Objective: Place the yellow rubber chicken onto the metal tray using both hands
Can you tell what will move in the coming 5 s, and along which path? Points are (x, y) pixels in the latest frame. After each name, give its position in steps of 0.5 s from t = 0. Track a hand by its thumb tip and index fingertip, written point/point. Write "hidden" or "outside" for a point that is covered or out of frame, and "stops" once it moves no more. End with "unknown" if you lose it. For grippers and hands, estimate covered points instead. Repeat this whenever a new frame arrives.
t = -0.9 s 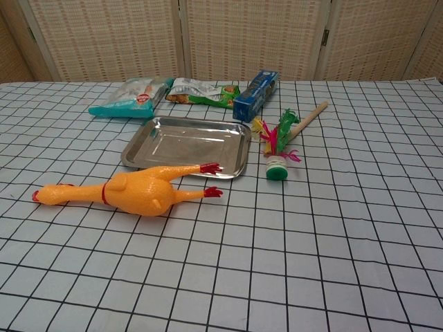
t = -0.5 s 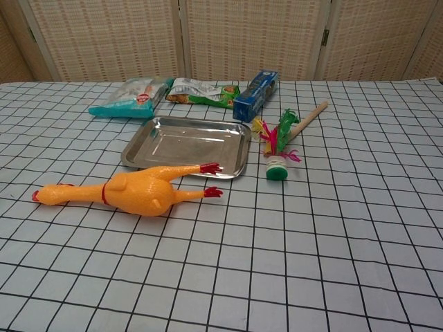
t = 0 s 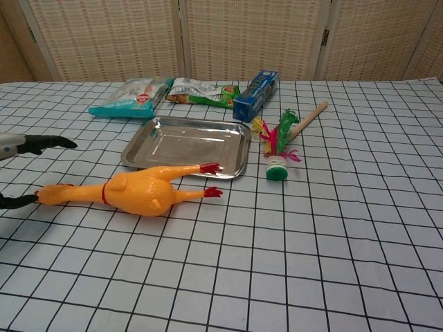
yellow rubber chicken: (132, 192) (132, 192) (137, 192) (144, 160) (156, 151) (163, 143) (170, 142) (167, 137) (166, 137) (167, 136) (166, 129)
left robot hand: (38, 197)/(77, 146) (96, 209)/(132, 163) (115, 201)/(134, 172) (120, 172)/(135, 142) (131, 163)/(149, 131) (138, 154)/(156, 121) (144, 151)/(163, 118) (141, 146)/(159, 113) (139, 145)/(156, 111) (140, 143)/(157, 109) (141, 139)/(156, 104)
right robot hand: outside outside outside outside outside (210, 154)/(179, 100) (192, 160)/(183, 118) (191, 156)/(182, 111) (199, 156)/(174, 100) (193, 158)/(176, 109) (192, 148)/(182, 106)

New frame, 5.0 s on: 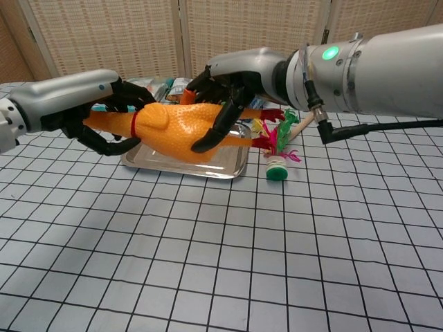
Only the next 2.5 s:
yellow rubber chicken: (166, 129) (163, 129) (176, 115) (181, 134) (183, 143) (183, 144)
left robot hand: (141, 139)/(156, 104) (137, 135)/(154, 103) (155, 120)/(165, 93) (167, 129)/(182, 97) (141, 122)/(164, 79) outside
right robot hand: (192, 148)/(182, 106) (242, 121)/(206, 55) (370, 51)/(381, 0) (387, 58)/(372, 0) outside outside

